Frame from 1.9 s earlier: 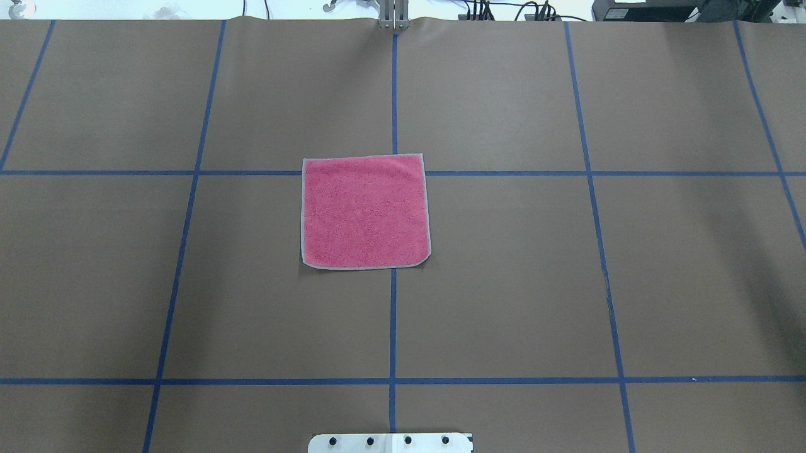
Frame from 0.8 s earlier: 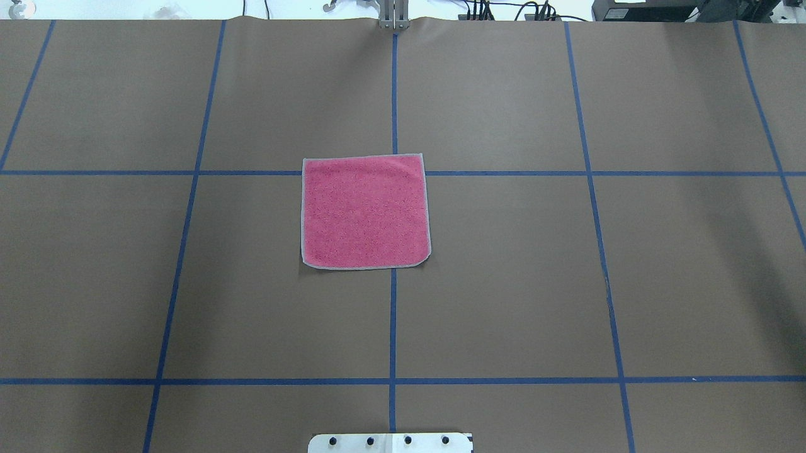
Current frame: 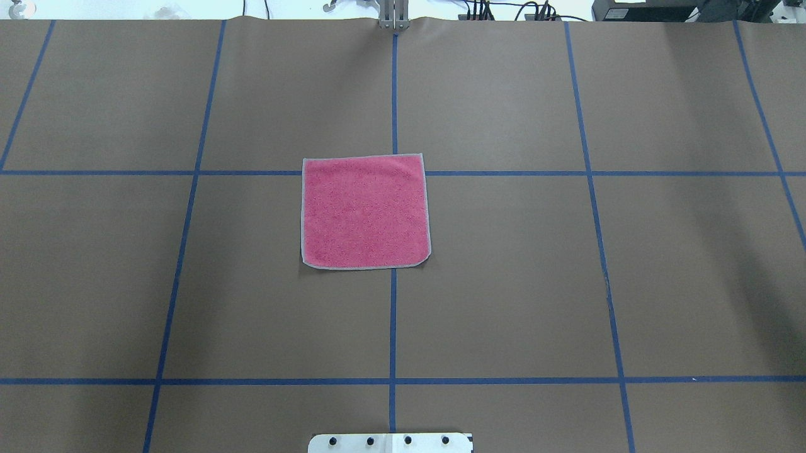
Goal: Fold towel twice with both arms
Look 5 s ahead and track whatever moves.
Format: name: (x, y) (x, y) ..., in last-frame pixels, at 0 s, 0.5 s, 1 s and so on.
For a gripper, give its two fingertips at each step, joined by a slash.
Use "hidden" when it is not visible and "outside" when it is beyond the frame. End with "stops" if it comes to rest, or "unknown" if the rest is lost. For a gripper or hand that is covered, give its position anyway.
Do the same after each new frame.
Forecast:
robot's right gripper: outside (753, 181)/(804, 182) (643, 190)/(693, 201) (542, 208)/(589, 229) (485, 227)/(531, 250) (456, 234)/(499, 259) (426, 235)/(464, 263) (421, 238)/(454, 267) (415, 238)/(444, 266) (414, 238)/(439, 264) (412, 243)/(433, 264)

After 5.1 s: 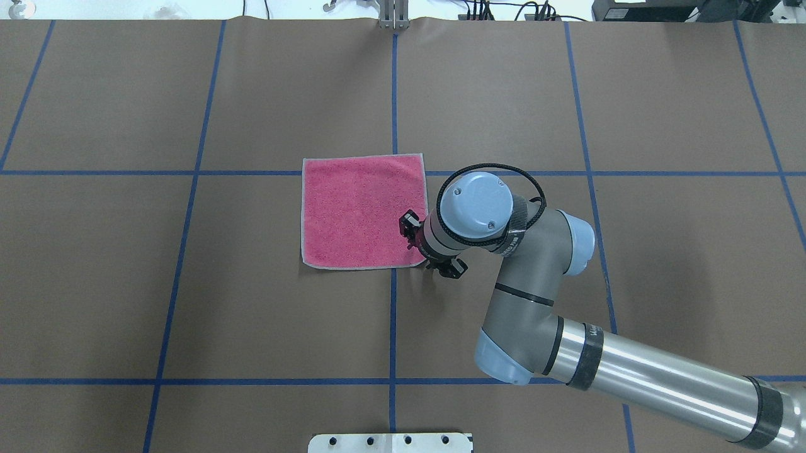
pink and grey towel: (365, 211) (365, 211) (365, 211) (365, 211) (365, 211) (365, 211) (370, 215) (380, 222) (391, 231) (394, 237) (395, 242)
robot's left gripper: outside outside outside outside outside outside outside outside outside/(34, 181) (118, 212)/(160, 181) (237, 256)/(274, 221)
robot's right gripper: (412, 246)/(431, 265) (413, 252)/(425, 264) (417, 253)/(428, 264) (422, 254)/(431, 264) (422, 256)/(431, 266) (426, 262)/(427, 263) (432, 263)/(432, 264) (454, 260)/(454, 260) (464, 275)/(464, 275) (458, 290)/(458, 290) (456, 297)/(456, 297)

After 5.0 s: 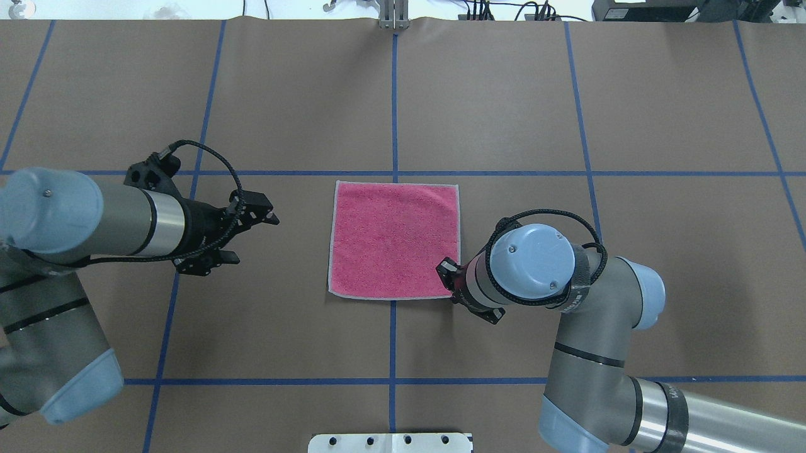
pink and grey towel: (395, 242) (395, 242) (395, 242) (395, 242) (395, 242) (395, 242) (395, 242) (396, 242) (397, 243) (398, 236) (398, 219)
robot's left gripper: (234, 253)/(271, 218) (286, 301)/(324, 270) (306, 311)/(342, 283) (317, 305)/(340, 288) (319, 304)/(338, 290) (324, 302)/(340, 290) (327, 299)/(341, 290) (330, 297)/(338, 291) (338, 293)/(338, 293) (346, 277)/(346, 277) (335, 231)/(335, 231)
robot's right gripper: (456, 297)/(456, 297) (458, 299)/(458, 299) (458, 299)/(458, 299) (457, 299)/(457, 299) (458, 299)/(458, 299) (459, 298)/(459, 299) (459, 298)/(459, 298) (459, 298)/(459, 298) (459, 295)/(460, 295) (463, 277)/(463, 277) (466, 237)/(466, 237)

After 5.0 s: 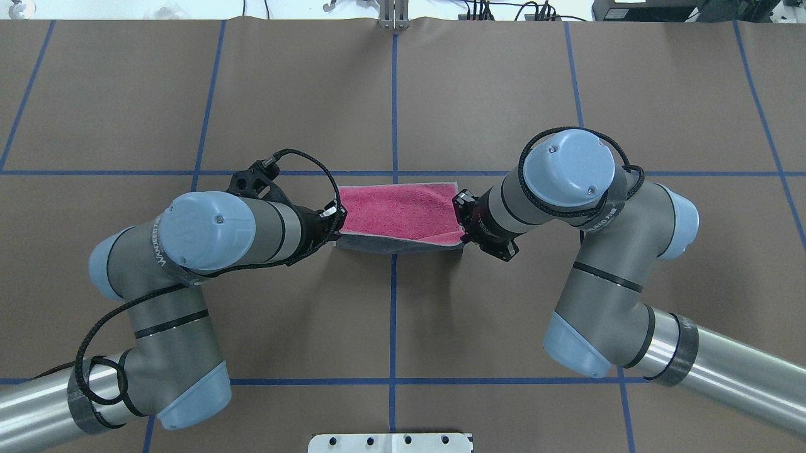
robot's left gripper: (335, 233)/(336, 233) (337, 206)/(337, 206) (341, 199)/(341, 199) (336, 193)/(336, 193) (332, 190)/(332, 190) (332, 190)/(333, 189) (334, 189)/(339, 183) (318, 193)/(349, 161) (317, 188)/(350, 154) stops
robot's right gripper: (466, 238)/(466, 239) (459, 213)/(459, 213) (454, 206)/(454, 207) (450, 198)/(450, 198) (453, 194)/(453, 195) (453, 192)/(453, 192) (453, 182)/(459, 189) (439, 160)/(467, 192) (442, 194)/(468, 227) (449, 212)/(465, 237) (452, 218)/(465, 239)

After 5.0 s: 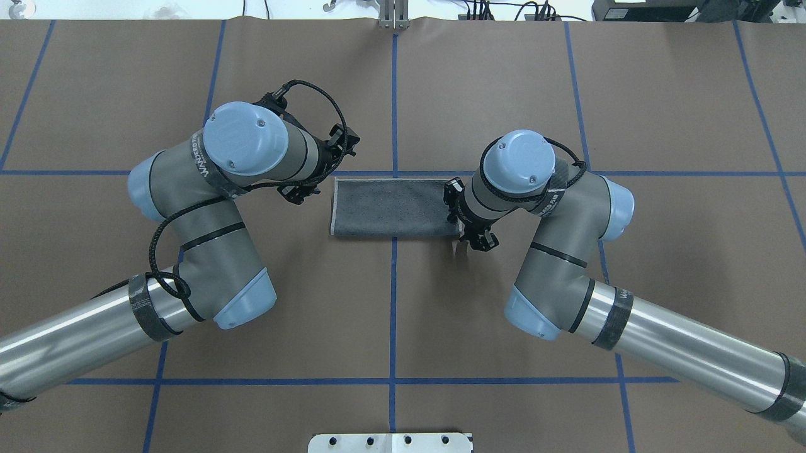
pink and grey towel: (397, 208) (395, 207) (395, 207) (401, 228) (401, 263) (400, 280) stops
robot's left gripper: (317, 188)/(350, 153) (318, 188)/(350, 154) (318, 187)/(351, 153) (316, 183)/(350, 147) (312, 185)/(345, 149) (309, 186)/(343, 150) (299, 206)/(333, 169) (309, 243)/(340, 210) (319, 255)/(348, 231) (327, 251)/(352, 231) (328, 252)/(352, 232)
robot's right gripper: (452, 218)/(465, 239) (456, 230)/(456, 231) (455, 229)/(456, 230) (450, 265)/(451, 266) (428, 315)/(428, 316) (414, 336)/(416, 338) (404, 324)/(422, 350) (411, 270)/(440, 314) (421, 244)/(449, 288) (423, 225)/(451, 267) (420, 212)/(449, 251)

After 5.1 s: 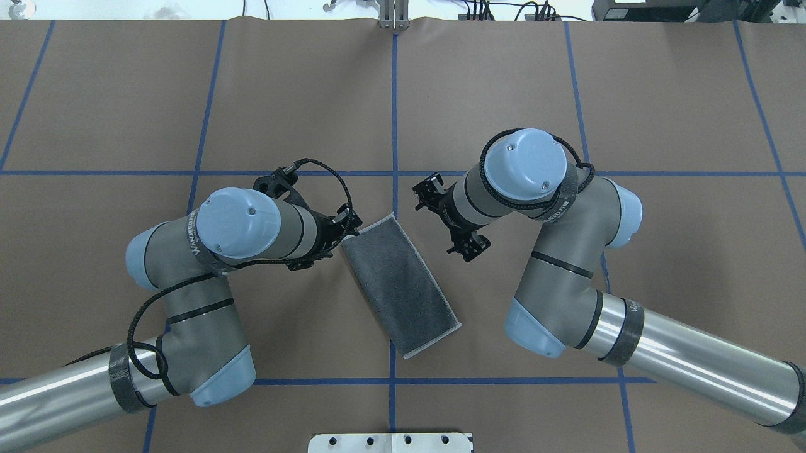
robot's left gripper: (331, 252)/(355, 232) (353, 286)/(376, 265) (373, 331)/(395, 310) (381, 340)/(402, 319) (387, 342)/(406, 320) (389, 345)/(406, 323) (392, 351)/(407, 332) (397, 361)/(411, 344) (398, 364)/(411, 347) (399, 363)/(410, 349) (404, 356)/(404, 356)
robot's right gripper: (422, 209)/(451, 247) (434, 190)/(463, 228) (441, 182)/(470, 219) (442, 180)/(471, 218) (447, 177)/(475, 215) stops

